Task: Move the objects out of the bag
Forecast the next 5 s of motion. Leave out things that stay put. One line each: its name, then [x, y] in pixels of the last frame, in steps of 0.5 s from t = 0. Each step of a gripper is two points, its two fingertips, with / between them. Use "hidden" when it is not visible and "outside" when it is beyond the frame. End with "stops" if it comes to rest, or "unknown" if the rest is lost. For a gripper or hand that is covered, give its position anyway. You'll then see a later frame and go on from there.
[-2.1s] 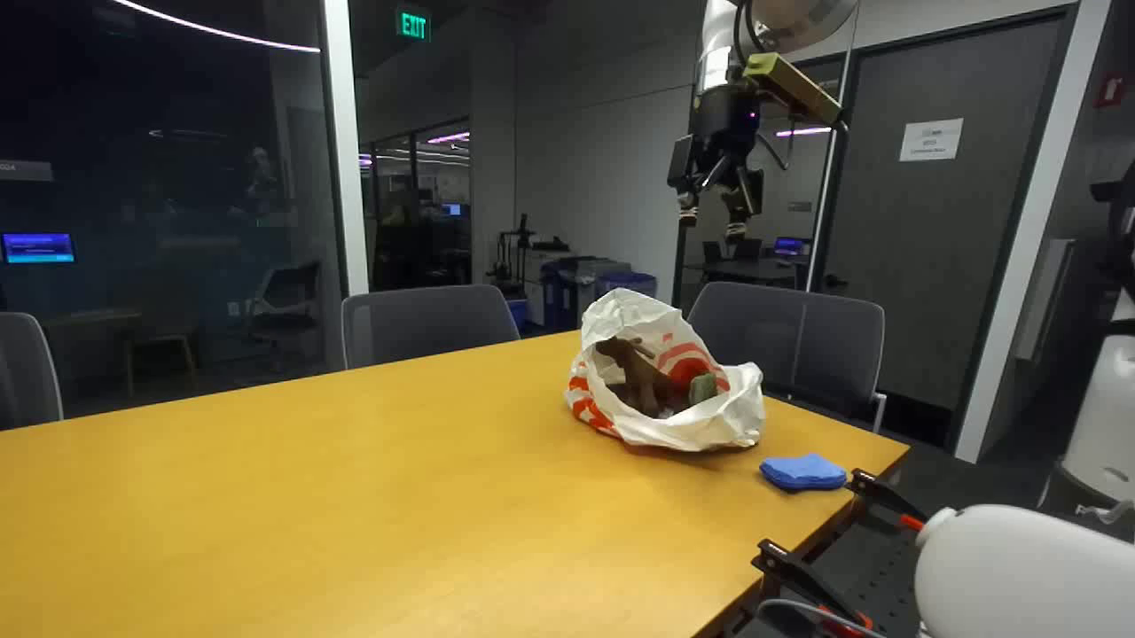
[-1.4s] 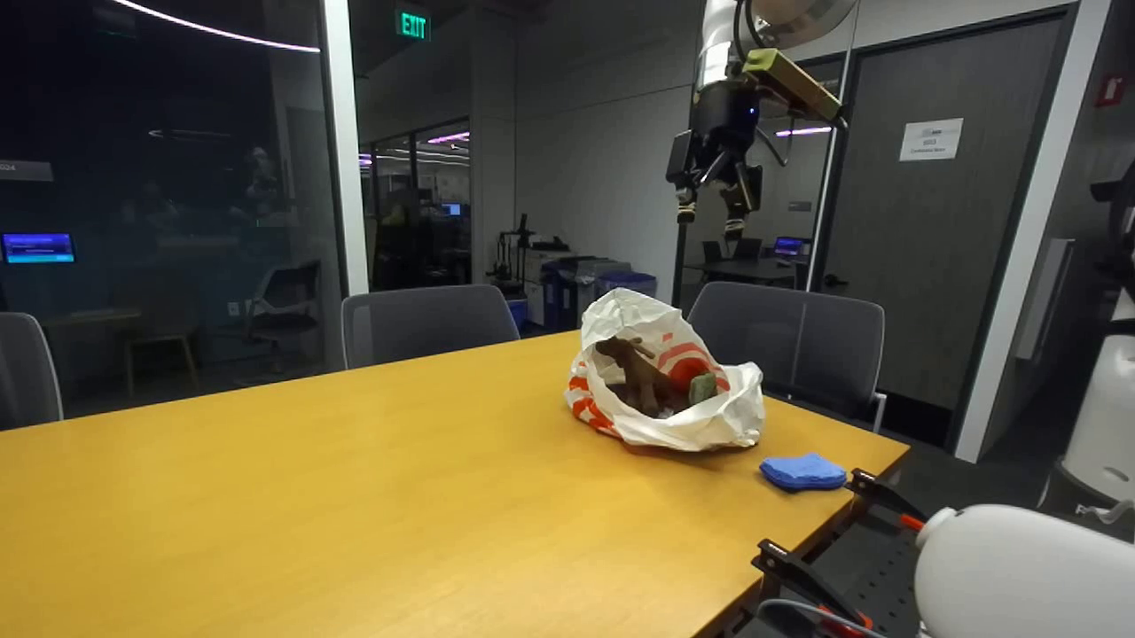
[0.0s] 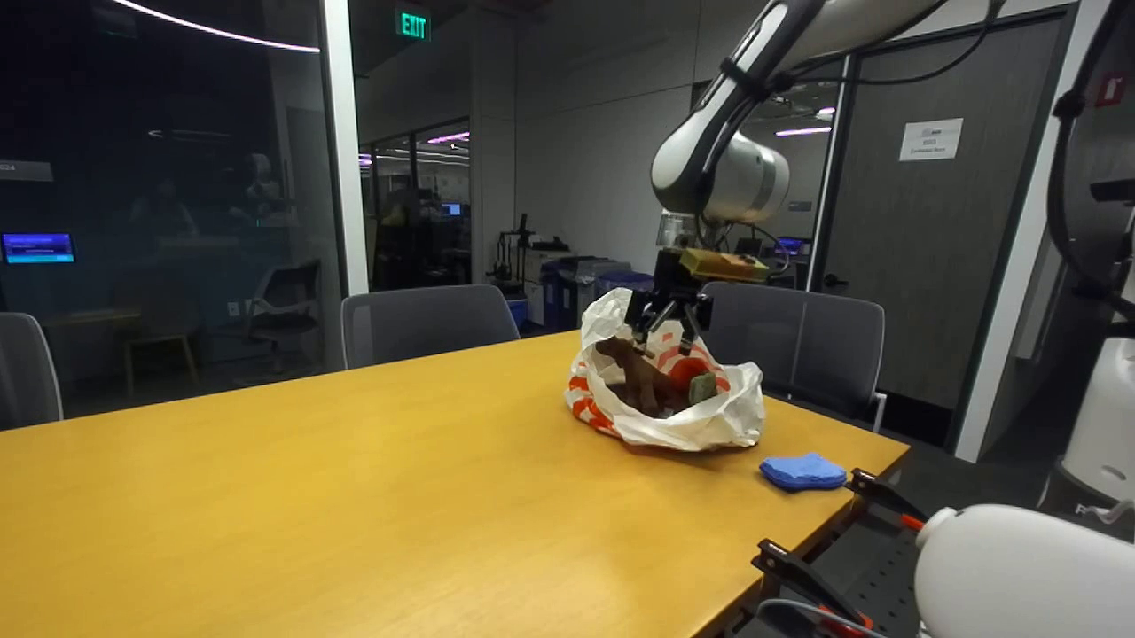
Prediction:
brown plush animal: [640, 376] [640, 376] [640, 376] [639, 376] [649, 374] [665, 348] [653, 313] [616, 304] [567, 291] [515, 340] [497, 442]
gripper: [684, 354]/[643, 355] [669, 364]/[633, 372] [660, 370]/[625, 381] [649, 381]/[631, 389] [653, 385]/[648, 387] [692, 360]/[686, 361] [683, 308]/[677, 308] [650, 336]/[645, 338] [586, 299]/[582, 301] [509, 330]/[501, 334] [532, 346]/[508, 361]

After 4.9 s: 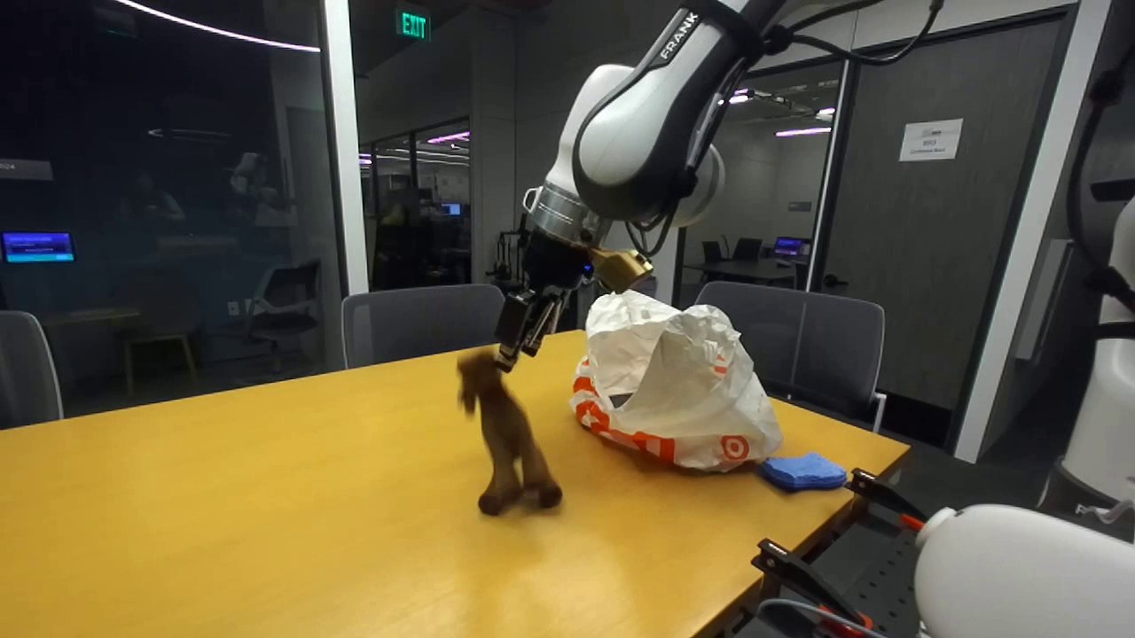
brown plush animal: [507, 436] [443, 473] stops
gripper: [526, 354]/[504, 369] [553, 296]/[515, 303] [599, 281]/[554, 285] [611, 321]/[559, 323] [665, 301]/[609, 301] [674, 319]/[619, 317] [681, 356]/[627, 357] [724, 390]/[673, 397] [726, 414]/[677, 418] [727, 411]/[680, 413] [739, 389]/[694, 391]

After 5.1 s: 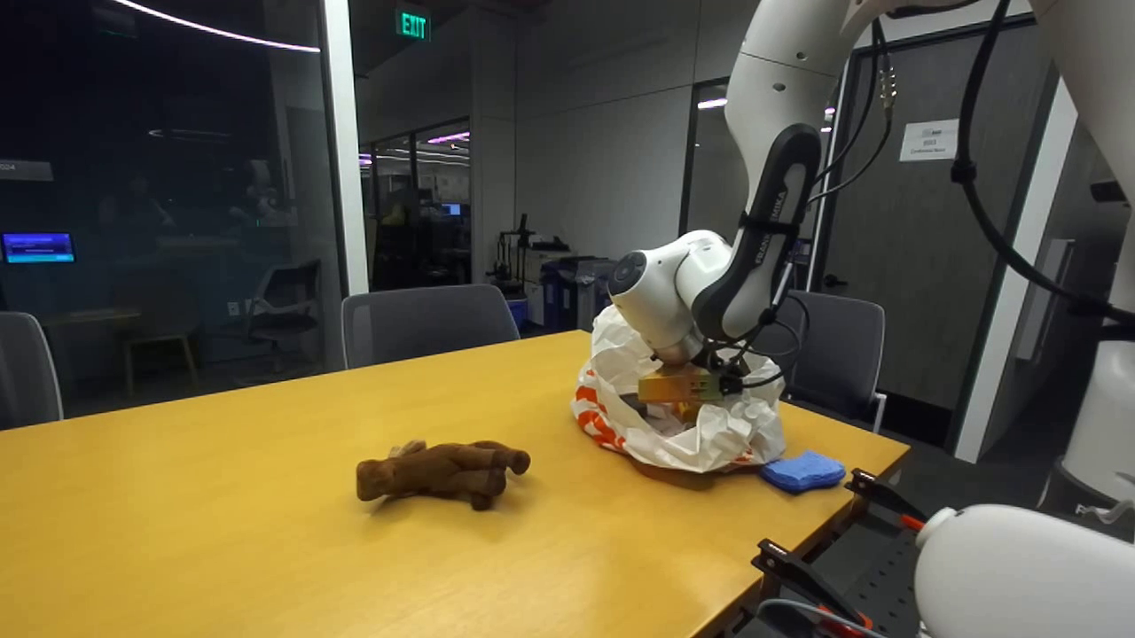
red plush radish with green leaves: hidden hidden hidden hidden [682, 395] [658, 402] [641, 385] [608, 374] [567, 394] [530, 482] [504, 548]
gripper: [741, 394]/[702, 396] [731, 403]/[718, 404] [723, 390]/[718, 390] [701, 380]/[697, 379] [684, 381]/[678, 378] [649, 385]/[644, 382] [636, 360]/[631, 358] [600, 350]/[594, 349] [542, 315]/[536, 314] [518, 314]/[480, 307] [618, 240]/[560, 224]

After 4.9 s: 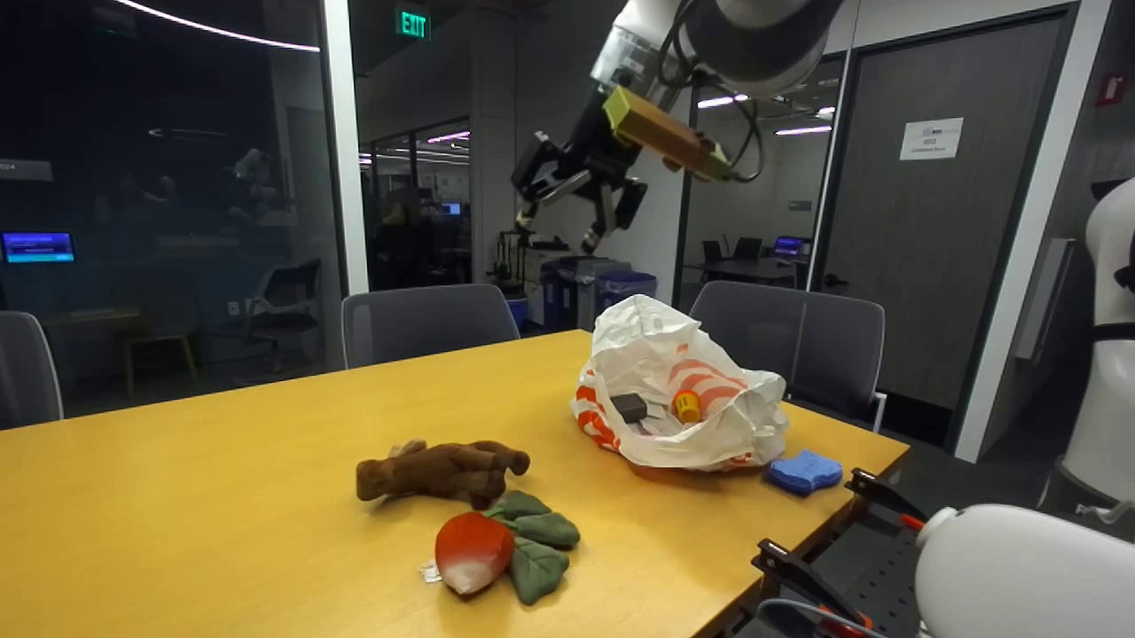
yellow tub with orange lid: [686, 408] [686, 408] [686, 408] [686, 408] [686, 408] hidden hidden hidden hidden hidden [685, 363]
gripper: [583, 251]/[524, 234] [692, 286]/[636, 277] [723, 372]/[665, 368] [728, 396]/[674, 396] [718, 401]/[667, 397] [715, 405]/[667, 398] [720, 413]/[674, 407] [714, 414]/[676, 407] [705, 416]/[686, 412] [704, 403]/[684, 399] [697, 380]/[676, 376]

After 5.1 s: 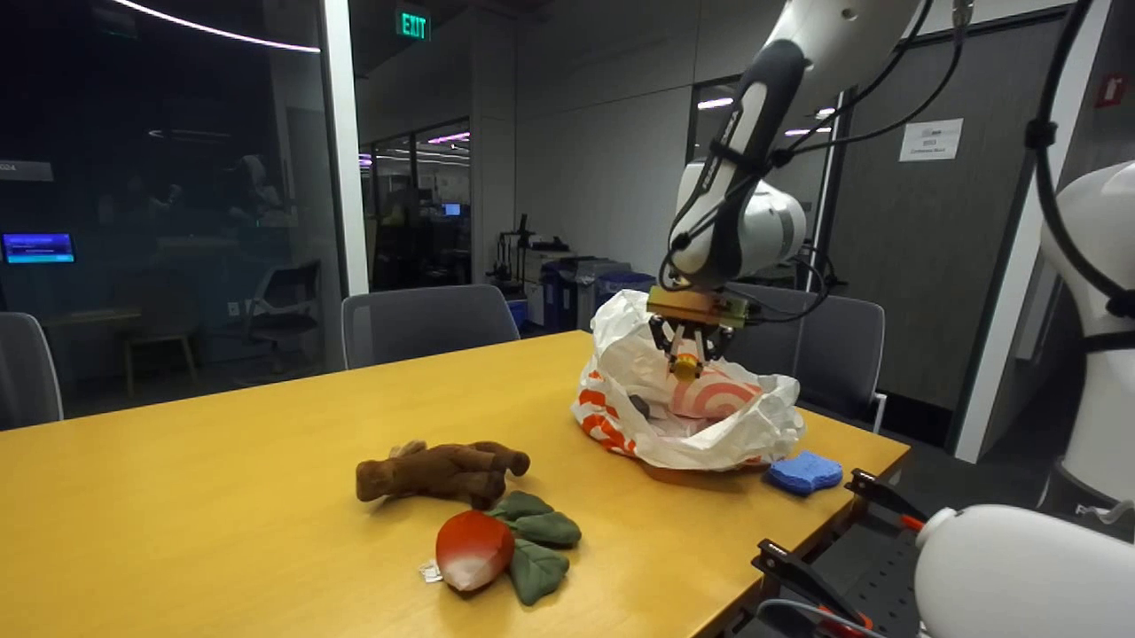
yellow tub with orange lid: [685, 363] [682, 353] [644, 325] [588, 398] [568, 495] [583, 511] [597, 527] [605, 539] [610, 548] [607, 544] [619, 563]
gripper: [696, 374]/[674, 370] [699, 351]/[674, 349] [677, 300]/[650, 296] [609, 371]/[582, 369] [589, 433]/[540, 440] [621, 392]/[569, 407] [689, 376]/[638, 390] [705, 389]/[653, 397] [671, 404]/[622, 395] [649, 403]/[611, 382] [654, 417]/[628, 397]

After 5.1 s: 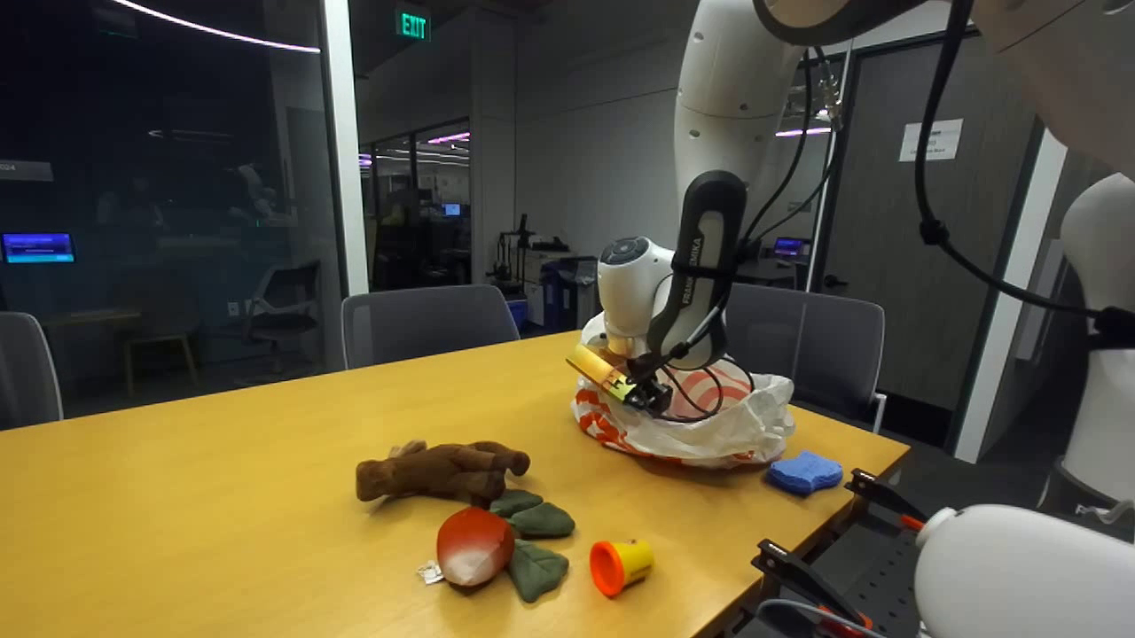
gripper: [653, 417]/[629, 399] [641, 409]/[636, 404] [646, 402]/[642, 401] [648, 391]/[643, 390] [655, 403]/[637, 400] [676, 390]/[628, 398] [690, 398]/[641, 410] [672, 405]/[624, 401] [666, 424]/[625, 411] [658, 433]/[634, 423] [661, 428]/[636, 421]

